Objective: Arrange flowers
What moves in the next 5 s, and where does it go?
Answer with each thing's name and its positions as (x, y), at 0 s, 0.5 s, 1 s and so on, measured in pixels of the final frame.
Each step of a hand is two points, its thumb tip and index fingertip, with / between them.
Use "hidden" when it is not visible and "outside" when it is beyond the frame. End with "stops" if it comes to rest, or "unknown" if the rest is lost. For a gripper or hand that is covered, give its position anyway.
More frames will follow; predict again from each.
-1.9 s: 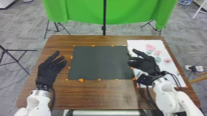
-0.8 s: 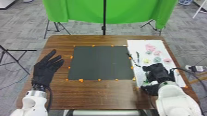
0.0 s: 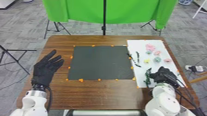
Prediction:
green leafy sprig: (148, 77) hidden hidden hidden (114, 67) hidden (84, 68) (82, 69) stops
left robot hand: (55, 51)/(60, 57) (55, 51)/(61, 56) (55, 50)/(60, 56) (54, 49)/(59, 55) (56, 44)/(61, 50) (61, 32)/(66, 39) (61, 23)/(67, 31) (58, 21)/(64, 29) (56, 26)/(61, 34) (51, 39)/(57, 46) (48, 43)/(55, 50)
right robot hand: (150, 76)/(158, 72) (143, 77)/(148, 72) (142, 77)/(146, 70) (132, 67)/(135, 61) (111, 60)/(114, 52) (87, 58)/(88, 50) (82, 63)/(82, 56) (78, 64)/(79, 55) (78, 61)/(79, 50) (100, 55)/(107, 45) (158, 55)/(167, 49)

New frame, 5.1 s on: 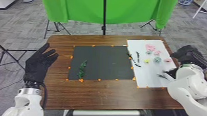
branched sprig with bud clusters: (169, 78) (169, 78) (170, 79) (157, 66) (131, 64) (98, 68) (98, 72) stops
left robot hand: (48, 44)/(54, 51) (48, 44)/(55, 51) (49, 46)/(55, 52) (46, 46)/(52, 52) (46, 45)/(52, 51) (47, 43)/(54, 50) (52, 40)/(59, 47) (53, 42)/(59, 48) (50, 46)/(56, 53) (49, 48)/(55, 54) (48, 47)/(55, 53)
right robot hand: (171, 55)/(180, 50) (172, 75)/(180, 69) (169, 78)/(174, 72) (156, 66)/(160, 60) (130, 63)/(133, 57) (97, 66)/(98, 59) (94, 69)/(96, 62) (93, 67)/(96, 59) (109, 53)/(117, 44) (135, 56)/(141, 49) (132, 58)/(137, 52)

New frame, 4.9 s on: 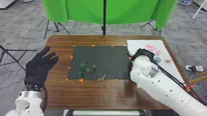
dark forked sprig: (134, 60) (134, 59) (134, 59) (132, 53) (126, 57) (116, 70) (114, 71) stops
right robot hand: (132, 58)/(137, 52) (132, 58)/(137, 51) (133, 57)/(137, 50) (129, 52)/(134, 44) (122, 52)/(128, 44) (117, 68)/(120, 60) (116, 69)/(121, 61) (127, 61)/(133, 53) (138, 53)/(145, 45) (144, 57)/(150, 50) (144, 62)/(147, 55)

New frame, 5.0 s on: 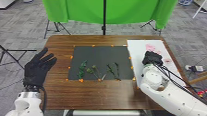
left robot hand: (46, 49)/(53, 55) (46, 48)/(53, 54) (53, 34)/(59, 41) (55, 29)/(60, 36) (53, 28)/(59, 36) (49, 36)/(55, 42) (44, 43)/(51, 49) (42, 48)/(49, 53) (44, 47)/(51, 52) (46, 46)/(53, 51) (47, 44)/(54, 49)
right robot hand: (144, 62)/(147, 55) (127, 56)/(129, 48) (74, 59)/(73, 51) (74, 62)/(72, 54) (82, 62)/(80, 54) (102, 58)/(103, 50) (122, 53)/(126, 46) (137, 52)/(142, 45) (144, 56)/(149, 49) (152, 60)/(155, 53) (132, 55)/(134, 47)

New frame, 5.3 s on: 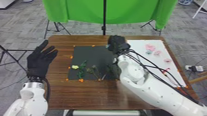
light blue flower: (109, 46) hidden hidden (78, 56) (76, 56) stops
left robot hand: (47, 41)/(54, 47) (52, 31)/(59, 38) (57, 22)/(64, 29) (57, 21)/(63, 29) (54, 25)/(60, 32) (55, 22)/(62, 29) (57, 17)/(64, 24) (58, 13)/(65, 21) (44, 19)/(51, 27) (36, 43)/(44, 49) (35, 45)/(43, 51)
right robot hand: (109, 48)/(110, 40) (96, 52)/(96, 43) (83, 56)/(83, 47) (80, 57)/(80, 47) (78, 56)/(78, 46) (74, 58)/(73, 49) (74, 58)/(74, 50) (76, 57)/(76, 49) (75, 59)/(76, 50) (103, 38)/(104, 31) (156, 51)/(163, 46)

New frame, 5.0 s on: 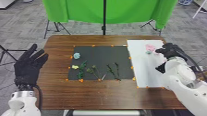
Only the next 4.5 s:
pink flower: (168, 60) hidden hidden hidden hidden hidden hidden hidden (89, 67) (89, 67)
left robot hand: (35, 45)/(43, 51) (37, 46)/(45, 52) (38, 47)/(46, 52) (38, 47)/(46, 53) (38, 47)/(46, 53) (39, 45)/(47, 51) (41, 43)/(49, 49) (41, 44)/(49, 50) (40, 47)/(48, 53) (41, 48)/(49, 54)
right robot hand: (156, 51)/(163, 46) (164, 59)/(170, 52) (165, 61)/(170, 54) (154, 56)/(158, 48) (115, 53)/(116, 45) (91, 62)/(91, 54) (88, 65)/(87, 57) (96, 60)/(97, 52) (115, 46)/(120, 38) (149, 49)/(155, 41)

